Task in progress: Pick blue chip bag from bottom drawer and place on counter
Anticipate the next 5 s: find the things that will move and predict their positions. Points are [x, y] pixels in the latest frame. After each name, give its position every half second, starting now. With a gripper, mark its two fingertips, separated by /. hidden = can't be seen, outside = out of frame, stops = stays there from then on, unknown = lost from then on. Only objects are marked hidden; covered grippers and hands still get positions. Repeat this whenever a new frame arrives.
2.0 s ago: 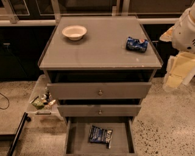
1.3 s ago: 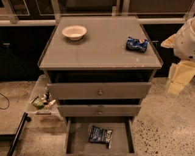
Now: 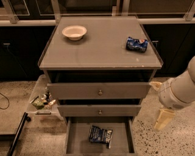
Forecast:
robot gripper: [149, 83]/[156, 130] [148, 87]/[154, 133] [144, 98]/[147, 140] [138, 104]/[142, 144] [133, 110]/[136, 148] [128, 114]/[130, 150] [124, 115]/[125, 149] [118, 116]/[120, 148] [114, 118]/[116, 148] [111, 120]/[113, 149] [111, 121]/[110, 149]

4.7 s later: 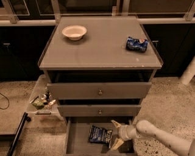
blue chip bag: [101, 136] [101, 136] [101, 136] [101, 136] [101, 136] [101, 136] [101, 136] [101, 136] [101, 136] [102, 135] [106, 134]
robot gripper: [112, 120]/[112, 150] [110, 121]/[109, 149] [108, 122]/[106, 149] [106, 123]/[104, 149] [104, 124]/[102, 147] [103, 127]/[101, 144] [101, 129]/[100, 142] [101, 130]/[99, 140] [101, 131]/[100, 139] [102, 131]/[101, 139] [106, 129]/[105, 138]

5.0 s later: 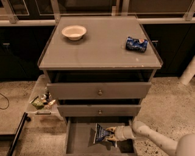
blue chip bag: [106, 134] [108, 133] [110, 132] [111, 131] [115, 126] [120, 121] [123, 117] [121, 112] [118, 101] [119, 80] [119, 73]
robot gripper: [106, 129]/[105, 138] [108, 128]/[108, 137] [109, 127]/[110, 136] [110, 125]/[111, 136] [115, 120]/[117, 132] [120, 114]/[122, 127] [124, 111]/[125, 123] [121, 106]/[123, 119] [117, 94]/[119, 107] [117, 71]/[120, 87] [117, 64]/[119, 81]

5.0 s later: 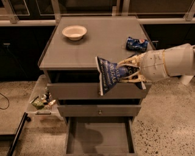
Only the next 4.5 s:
blue chip bag: [119, 73] [117, 61] [113, 52] [108, 45] [108, 43] [109, 43] [108, 43] [108, 44] [107, 45] [107, 47]
robot gripper: [117, 64]/[119, 81] [116, 52]/[118, 67] [113, 43]/[114, 58] [109, 37]/[108, 50] [108, 35]/[107, 47] [109, 35]/[107, 47] [109, 35]/[107, 47] [108, 35]/[106, 48] [108, 35]/[106, 51] [107, 35]/[106, 53]

